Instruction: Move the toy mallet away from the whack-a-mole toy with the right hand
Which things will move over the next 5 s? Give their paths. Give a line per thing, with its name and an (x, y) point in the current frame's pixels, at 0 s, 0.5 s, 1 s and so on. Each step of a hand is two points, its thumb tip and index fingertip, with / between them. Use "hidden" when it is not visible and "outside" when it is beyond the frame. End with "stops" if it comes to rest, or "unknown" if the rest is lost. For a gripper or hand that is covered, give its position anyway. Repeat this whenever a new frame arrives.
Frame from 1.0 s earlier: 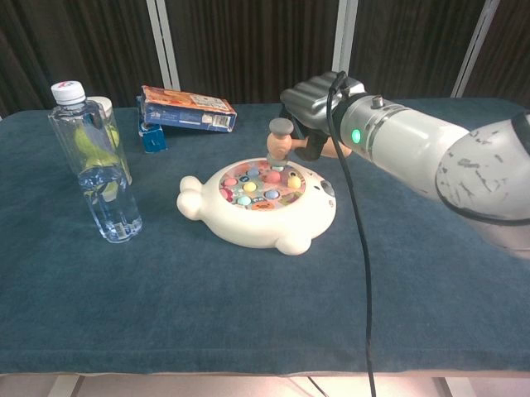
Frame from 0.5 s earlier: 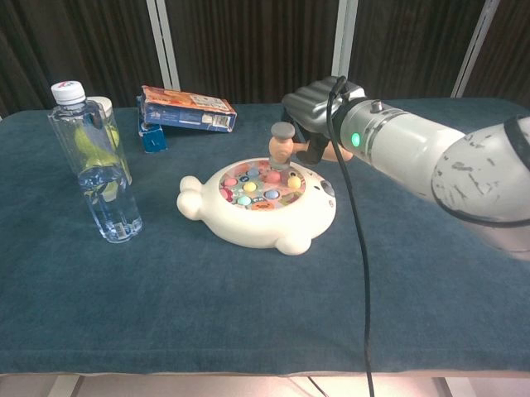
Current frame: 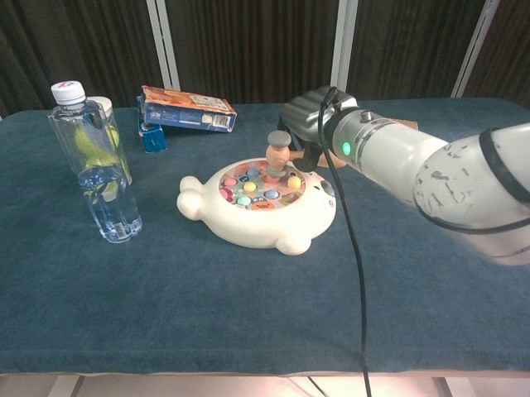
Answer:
peach and gray toy mallet: (301, 156) (307, 154) (318, 142) (331, 149) (325, 160) (325, 157) (391, 148) (459, 178) (452, 203) (456, 203) (457, 200)
right robot hand: (296, 164)/(297, 150) (300, 161)/(303, 147) (309, 149)/(312, 136) (324, 157)/(325, 144) (318, 167)/(320, 154) (320, 164)/(321, 151) (387, 156)/(393, 140) (457, 184)/(463, 171) (450, 210)/(455, 197) (454, 210)/(459, 197) (460, 209)/(455, 189)

